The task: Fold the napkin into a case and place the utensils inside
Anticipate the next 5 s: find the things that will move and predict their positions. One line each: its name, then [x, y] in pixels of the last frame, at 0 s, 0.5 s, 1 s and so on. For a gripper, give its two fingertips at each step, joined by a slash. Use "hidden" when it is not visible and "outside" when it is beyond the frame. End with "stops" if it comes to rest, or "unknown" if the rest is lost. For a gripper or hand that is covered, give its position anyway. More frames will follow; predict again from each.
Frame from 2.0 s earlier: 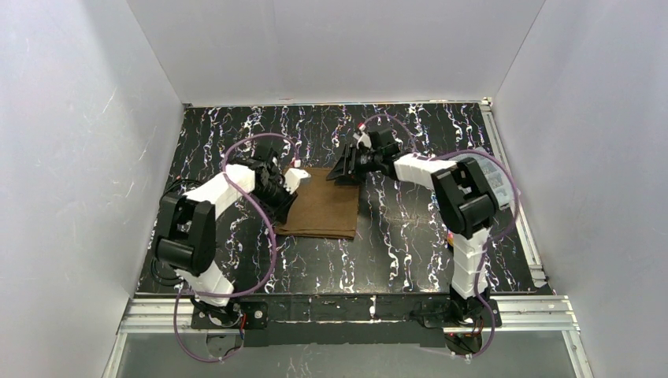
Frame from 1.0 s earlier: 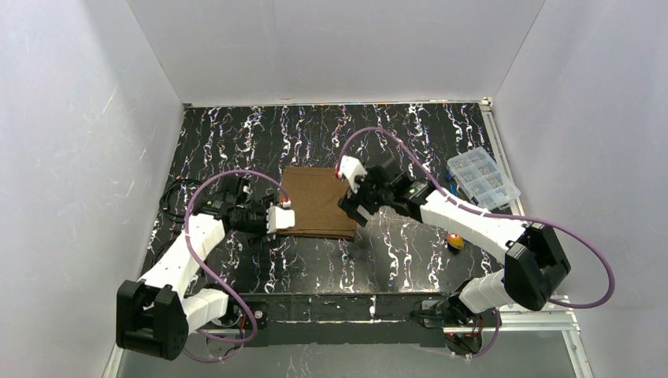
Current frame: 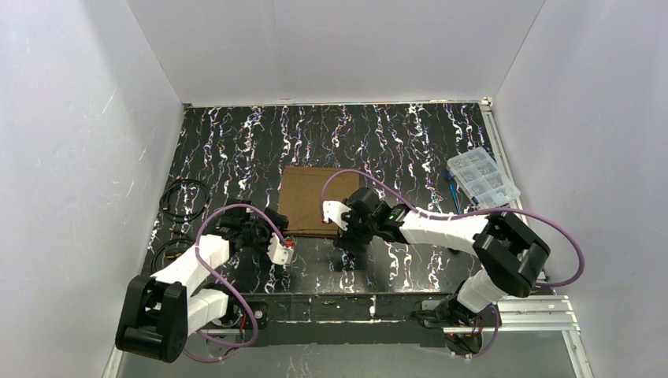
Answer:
left gripper: [278, 238]/[287, 221] [279, 236]/[285, 225] [280, 234]/[284, 229] [281, 233]/[285, 229] [283, 232]/[286, 228] [284, 232]/[287, 228] [285, 236]/[289, 231] [286, 239]/[290, 234] [291, 239]/[295, 234] stops
right gripper: [337, 238]/[352, 247] [339, 237]/[349, 244] [340, 236]/[347, 240] [338, 237]/[344, 241] [337, 237]/[342, 241] [337, 235]/[343, 239] [338, 233]/[343, 237] [339, 231]/[344, 235] [342, 227]/[347, 231] [345, 222]/[350, 227] [349, 221]/[354, 225]

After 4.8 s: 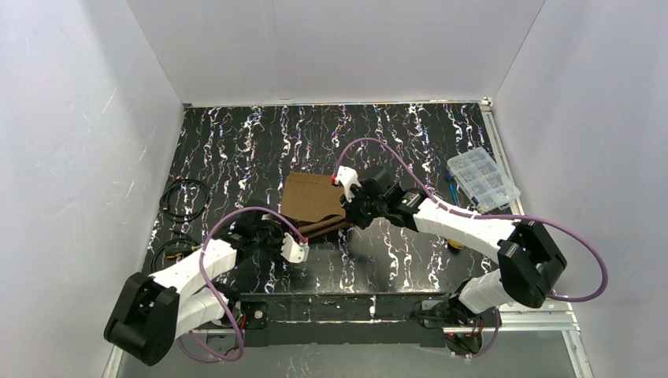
brown cloth napkin: [316, 205] [315, 225] [314, 245] [319, 268] [324, 252] [323, 231] stops
left gripper: [295, 238]/[300, 234] [287, 243]/[291, 239] [278, 248]/[282, 244] [278, 254]/[282, 250] [289, 224]/[293, 221] [290, 192]/[306, 182] [288, 190]/[311, 173] [290, 192]/[309, 176] stops
right gripper: [348, 219]/[353, 223] [352, 225]/[357, 229] [357, 230]/[361, 234] [358, 233]/[363, 236] [357, 211]/[362, 213] [357, 184]/[363, 188] [356, 183]/[366, 188] [355, 192]/[367, 194] [355, 195]/[367, 198] [357, 202]/[368, 204] [359, 202]/[367, 204]

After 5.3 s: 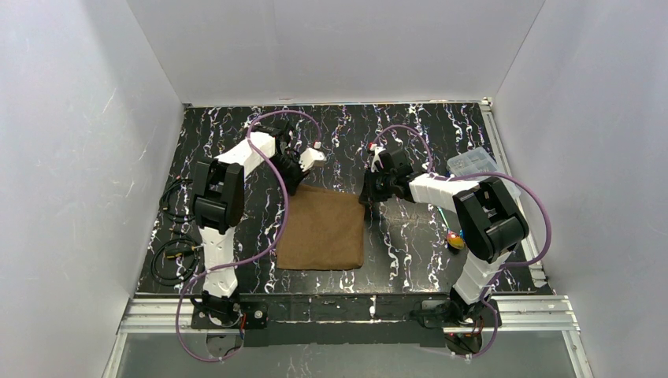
left gripper: [291, 194]/[300, 185] [292, 194]/[298, 186] [292, 194]/[297, 187] [292, 194]/[296, 188] [294, 189]/[298, 184] [295, 184]/[299, 180] [298, 182]/[303, 176] [307, 196]/[320, 176] [317, 216]/[330, 197] [327, 239]/[338, 227] [336, 258]/[346, 253]

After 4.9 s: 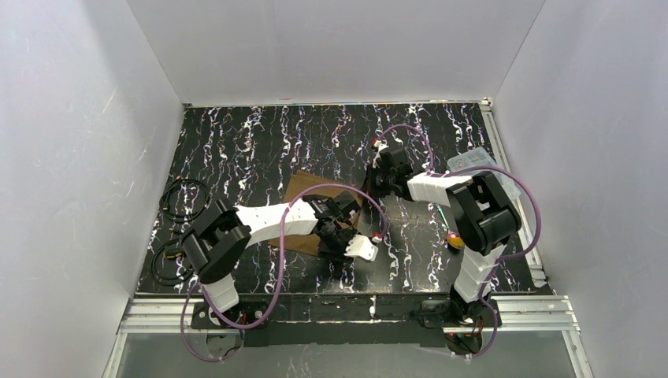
left gripper: [336, 259]/[345, 254] [339, 254]/[348, 249] [309, 213]/[340, 201] [289, 231]/[309, 208] [271, 249]/[283, 217] [279, 251]/[291, 225] [284, 247]/[292, 230] [289, 239]/[293, 233] [287, 231]/[291, 227] [284, 231]/[289, 225] [279, 224]/[297, 207]
right gripper: [362, 192]/[366, 195] [361, 188]/[365, 191] [366, 178]/[372, 187] [351, 211]/[369, 223] [340, 243]/[368, 255] [339, 252]/[356, 263] [340, 254]/[352, 261] [342, 248]/[349, 252] [348, 241]/[353, 244] [349, 228]/[354, 231] [345, 224]/[350, 225]

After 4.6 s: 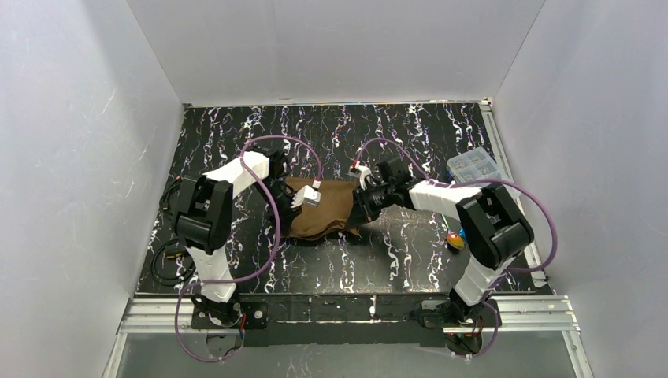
left gripper: [284, 232]/[289, 224] [282, 221]/[301, 205] [294, 226]/[311, 214] [306, 231]/[319, 224] [308, 220]/[317, 215] [308, 219]/[315, 212] [309, 221]/[317, 210] [308, 221]/[318, 208] [309, 220]/[320, 205] [310, 220]/[323, 200] [309, 218]/[328, 193]
right gripper: [349, 224]/[354, 227] [344, 223]/[350, 224] [346, 219]/[351, 221] [347, 214]/[352, 217] [348, 207]/[354, 210] [352, 206]/[364, 212] [355, 214]/[367, 223] [355, 211]/[366, 219] [354, 208]/[366, 217] [343, 215]/[361, 221] [343, 212]/[361, 218]

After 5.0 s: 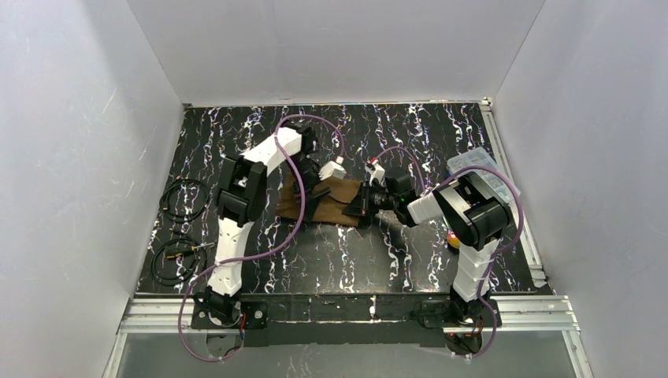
left gripper: [309, 218]/[329, 192] [282, 202]/[301, 177] [283, 203]/[301, 183] [283, 209]/[302, 190] [278, 207]/[297, 186] [265, 195]/[283, 169] [274, 210]/[290, 184] [278, 213]/[295, 190] [280, 212]/[293, 195] [281, 210]/[288, 199] [281, 210]/[288, 199]
right gripper: [343, 212]/[361, 217] [343, 212]/[361, 217] [343, 212]/[361, 217] [343, 212]/[361, 217] [343, 212]/[361, 217] [343, 212]/[361, 217] [343, 212]/[361, 217] [343, 212]/[361, 217] [341, 206]/[360, 211] [334, 193]/[355, 199] [319, 175]/[338, 179]

